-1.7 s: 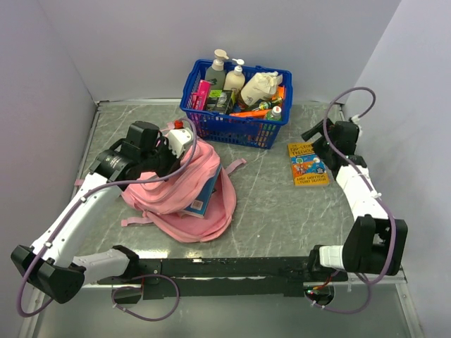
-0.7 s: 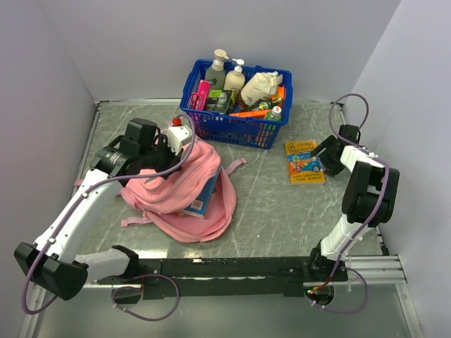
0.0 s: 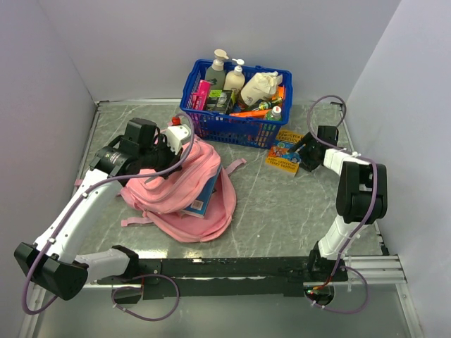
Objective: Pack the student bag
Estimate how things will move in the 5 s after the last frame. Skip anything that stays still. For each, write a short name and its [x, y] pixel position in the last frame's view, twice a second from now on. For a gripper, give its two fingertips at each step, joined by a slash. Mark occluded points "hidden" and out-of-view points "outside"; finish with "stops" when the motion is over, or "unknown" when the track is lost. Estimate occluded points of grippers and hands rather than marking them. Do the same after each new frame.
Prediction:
yellow paperback book: [288, 152] [287, 152] [287, 153] [282, 160] [264, 177] [234, 188] [208, 191] [195, 188] [194, 187] [193, 187] [181, 187]
robot's right gripper: [288, 151]/[298, 163] [278, 140]/[288, 152] [284, 153]/[285, 154] [282, 155]/[282, 155] [265, 175]/[265, 175] [227, 194]/[228, 194] [197, 179]/[197, 179] [188, 196]/[203, 196] [216, 190]/[218, 189] [216, 195]/[217, 195] [197, 191]/[198, 191]

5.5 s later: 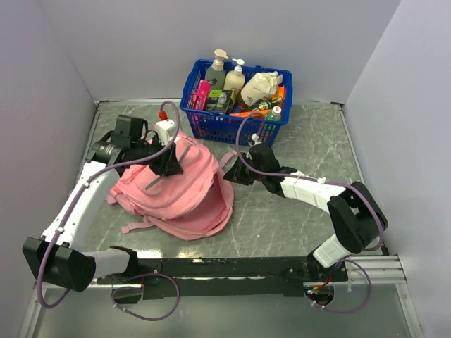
robot's left gripper: [181, 169]/[184, 171] [183, 181]/[190, 192] [169, 163]/[176, 175] [128, 170]/[139, 176] [130, 181]/[138, 186] [141, 193]/[147, 201] [150, 195]/[154, 203] [151, 178]/[157, 186] [150, 168]/[157, 174] [139, 153]/[148, 158] [138, 151]/[148, 155]
robot's right gripper: [224, 177]/[227, 178] [219, 187]/[234, 190] [220, 212]/[238, 208] [216, 232]/[236, 223] [212, 228]/[227, 223] [236, 202]/[239, 202] [229, 196]/[252, 190] [219, 224]/[241, 213] [194, 238]/[211, 226] [172, 240]/[188, 229] [173, 233]/[185, 226]

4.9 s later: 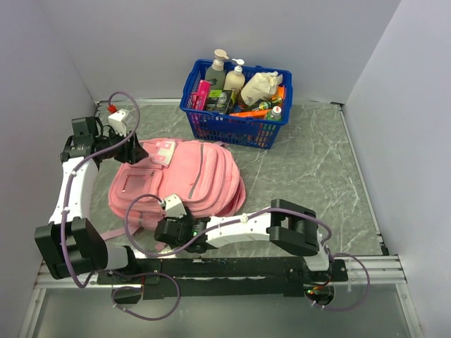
pink backpack: [176, 184] [176, 184] [176, 185] [178, 186] [183, 189] [186, 189] [185, 188] [181, 187] [179, 188] [194, 188] [193, 190]
robot's left gripper: [139, 151]/[148, 154] [139, 159]/[148, 164] [138, 174]/[147, 182] [149, 184]/[155, 197] [179, 196]/[183, 211] [188, 207]/[191, 221] [187, 207]/[188, 209] [179, 214]/[179, 214] [174, 213]/[174, 213] [181, 184]/[183, 209] [220, 196]/[222, 218]
robot's right gripper: [173, 234]/[186, 226] [176, 229]/[181, 226] [181, 229]/[183, 228] [196, 232]/[198, 231] [215, 232]/[216, 231] [212, 233]/[214, 232] [217, 226]/[218, 225] [229, 211]/[229, 211] [239, 207]/[240, 207] [245, 226]/[246, 226] [240, 234]/[241, 234]

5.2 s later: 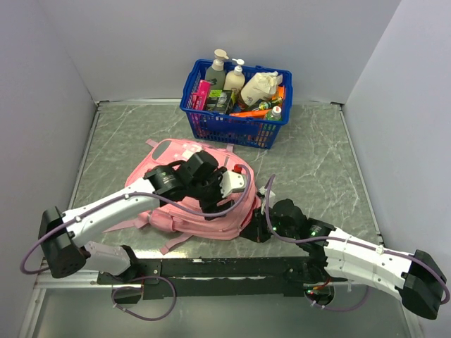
pink backpack: [193, 190] [193, 190] [196, 191] [200, 195] [202, 200] stops
robot's left gripper: [221, 194]/[226, 215] [225, 193]/[228, 203] [227, 206]/[227, 206] [214, 224]/[214, 224] [199, 231]/[199, 231] [205, 226]/[202, 231] [232, 212]/[229, 224] [237, 209]/[239, 218] [239, 204]/[240, 218] [235, 205]/[235, 205] [233, 219]/[233, 219]
robot's right gripper: [240, 234]/[241, 234] [241, 235]/[241, 234] [250, 226]/[251, 226] [261, 216]/[261, 216] [260, 209]/[260, 209] [258, 204]/[258, 204] [259, 207]/[259, 207] [259, 207]/[259, 207] [258, 207]/[259, 207] [259, 206]/[259, 206] [255, 212]/[256, 212]

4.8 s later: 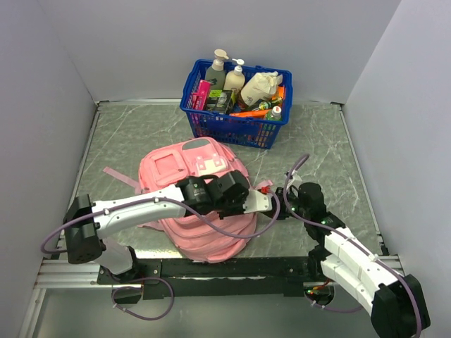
pink backpack: [198, 199] [202, 202] [203, 203] [202, 202] [201, 201] [200, 200] [200, 199] [202, 199] [207, 202] stops
robot's left gripper: [236, 208]/[236, 208] [227, 220]/[227, 220] [229, 219]/[229, 219] [232, 218]/[232, 218] [242, 195]/[239, 221] [246, 215]/[244, 236] [247, 215]/[247, 218] [245, 219]/[245, 219] [237, 235]/[237, 235] [258, 167]/[262, 193] [181, 118]/[202, 136]
robot's right gripper: [258, 208]/[258, 208] [254, 213]/[255, 213] [259, 218]/[260, 218] [262, 209]/[263, 209] [263, 204]/[264, 205] [262, 205]/[263, 205] [262, 206]/[263, 206] [261, 203]/[262, 203] [261, 199]/[261, 199] [265, 180]/[267, 181] [261, 178]/[279, 182]

